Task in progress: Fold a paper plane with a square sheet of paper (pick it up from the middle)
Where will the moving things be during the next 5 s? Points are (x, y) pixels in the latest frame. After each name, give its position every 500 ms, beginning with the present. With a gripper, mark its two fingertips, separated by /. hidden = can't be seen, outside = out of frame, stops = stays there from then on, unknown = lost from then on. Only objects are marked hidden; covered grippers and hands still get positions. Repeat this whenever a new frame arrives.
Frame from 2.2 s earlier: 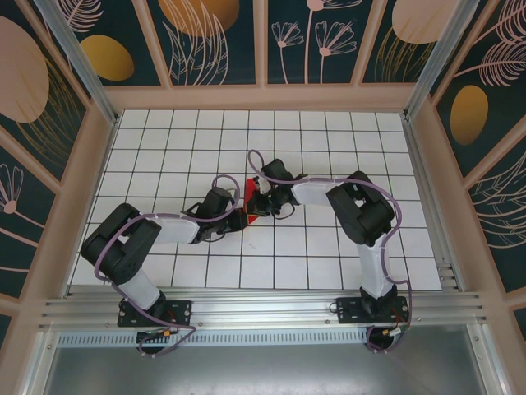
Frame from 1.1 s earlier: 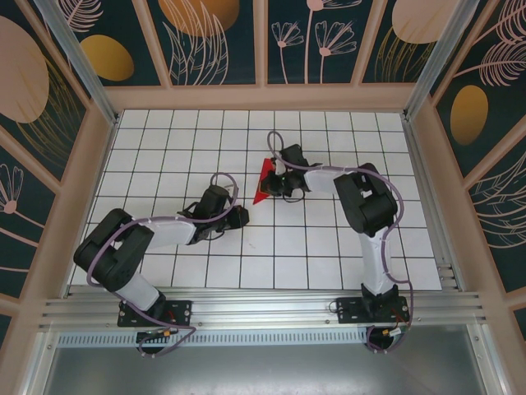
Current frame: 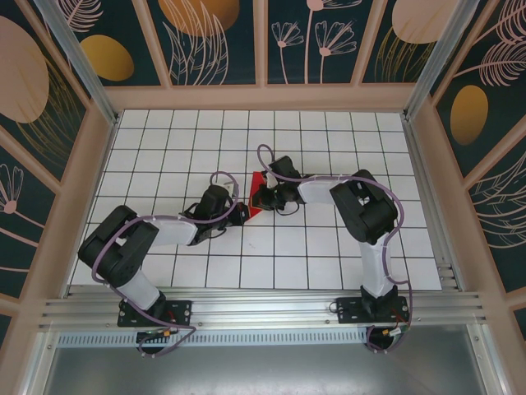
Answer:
red folded paper: (261, 193) (261, 193) (261, 193) (261, 193) (261, 193) (261, 193) (261, 195) (261, 195) (260, 195) (257, 185) (251, 173)
robot's left gripper: (248, 211)/(248, 211) (251, 211)/(251, 211) (251, 212)/(251, 212) (251, 213)/(251, 213) (251, 213)/(252, 213) (250, 213)/(253, 213) (235, 204)/(247, 200) (226, 208)/(243, 203) (223, 206)/(242, 199) (223, 204)/(237, 195) (234, 193)/(241, 186)
robot's right gripper: (253, 206)/(253, 206) (252, 206)/(253, 206) (253, 203)/(253, 203) (258, 197)/(258, 197) (268, 182)/(268, 182) (283, 165)/(286, 166) (270, 183)/(280, 187) (264, 187)/(271, 190) (261, 187)/(264, 188) (259, 181)/(259, 181) (252, 164)/(252, 164)

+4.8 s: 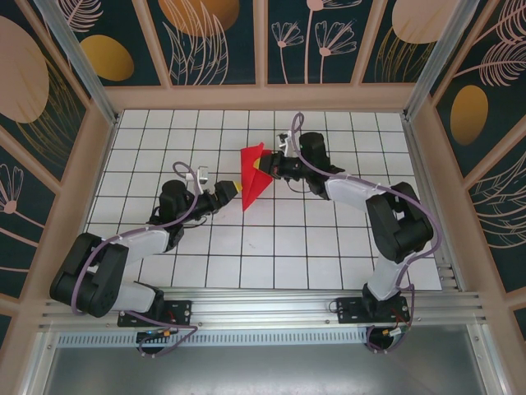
red folded paper: (255, 173) (248, 173) (246, 175) (235, 175) (220, 179) (224, 193) (228, 199) (230, 199) (241, 199) (257, 198) (257, 197)
robot's left gripper: (231, 196)/(240, 187) (237, 192)/(242, 184) (240, 188)/(241, 186) (233, 187)/(234, 186) (215, 189)/(217, 189) (224, 199)/(237, 201) (195, 190)/(222, 184) (181, 204)/(204, 192) (188, 201)/(208, 189) (196, 201)/(214, 190) (206, 202)/(224, 192)
robot's right gripper: (255, 165)/(255, 165) (250, 163)/(250, 163) (248, 164)/(248, 164) (266, 159)/(276, 165) (290, 171)/(304, 177) (305, 171)/(317, 180) (259, 185)/(268, 188) (220, 198)/(225, 199) (243, 211)/(248, 209) (256, 196)/(260, 195) (263, 196)/(266, 196)

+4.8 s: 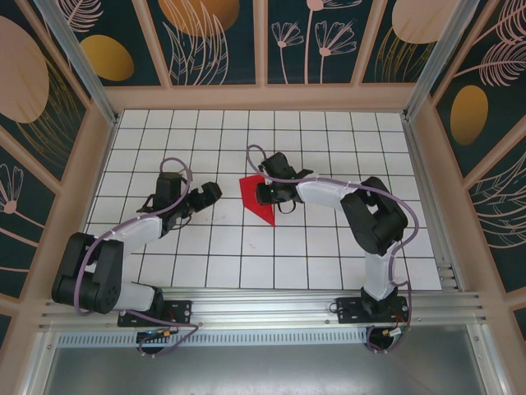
red folded paper: (257, 197) (257, 197) (257, 197) (258, 197) (259, 197) (260, 197) (260, 197) (260, 197) (257, 191) (254, 187) (252, 186)
robot's left gripper: (201, 201)/(219, 191) (217, 206)/(234, 197) (218, 205)/(236, 195) (225, 207)/(242, 197) (241, 212)/(251, 205) (246, 206)/(252, 201) (244, 204)/(252, 198) (246, 204)/(251, 201) (248, 201)/(248, 201) (244, 193)/(244, 193) (244, 193)/(244, 193)
robot's right gripper: (260, 196)/(263, 196) (264, 196)/(267, 196) (261, 197)/(265, 197) (268, 203)/(271, 203) (269, 203)/(272, 204) (269, 203)/(272, 204) (269, 203)/(272, 203) (269, 203)/(272, 203) (270, 196)/(280, 197) (259, 204)/(277, 194) (252, 211)/(263, 201)

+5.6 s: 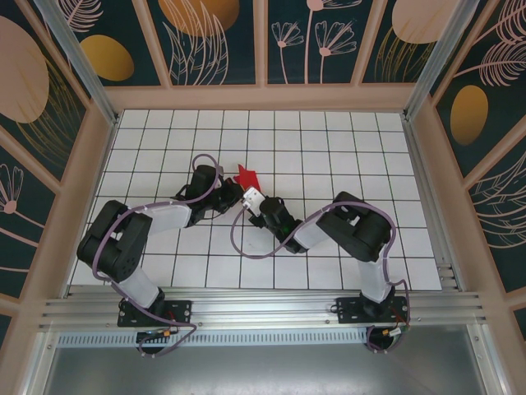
red folded paper: (249, 186) (249, 193) (250, 200) (250, 204) stops
robot's left gripper: (244, 193)/(244, 192) (234, 193)/(241, 185) (221, 196)/(231, 187) (228, 195)/(235, 190) (237, 202)/(242, 198) (244, 199)/(249, 196) (244, 199)/(249, 196) (244, 199)/(249, 196) (244, 197)/(250, 194) (246, 200)/(251, 198) (244, 202)/(249, 200)
robot's right gripper: (251, 200)/(255, 197) (255, 203)/(255, 203) (254, 209)/(254, 209) (257, 209)/(257, 209) (257, 208)/(257, 208) (257, 211)/(257, 211) (255, 212)/(257, 211) (257, 210)/(258, 210) stops

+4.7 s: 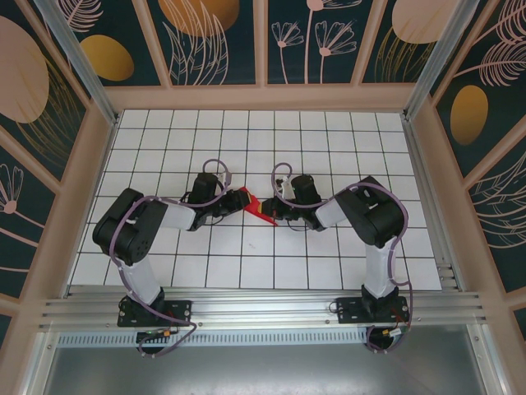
robot's left gripper: (245, 202)/(250, 199) (243, 202)/(249, 200) (243, 202)/(248, 199) (238, 188)/(245, 185) (238, 199)/(245, 196) (236, 201)/(243, 198) (235, 202)/(242, 199) (235, 202)/(242, 199) (235, 202)/(242, 199) (235, 202)/(242, 199) (241, 200)/(248, 197)

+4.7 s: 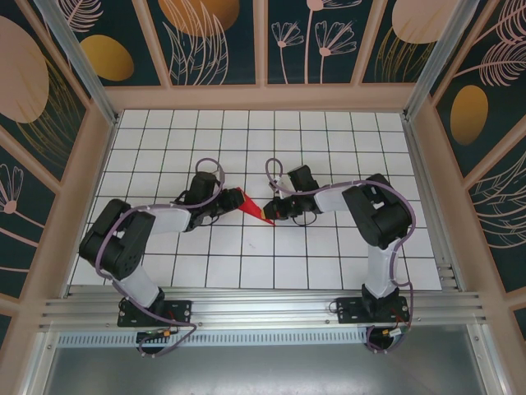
robot's left gripper: (235, 201)/(243, 198) (247, 204)/(253, 202) stops
robot's right gripper: (263, 216)/(263, 216) (262, 215)/(262, 215) (262, 215)/(262, 215) (262, 215)/(262, 215) (261, 215)/(263, 216) (265, 218)/(266, 218) (268, 217)/(268, 217) (274, 218)/(274, 218) (273, 210)/(275, 210) (266, 217)/(268, 217) (269, 217)/(270, 216)

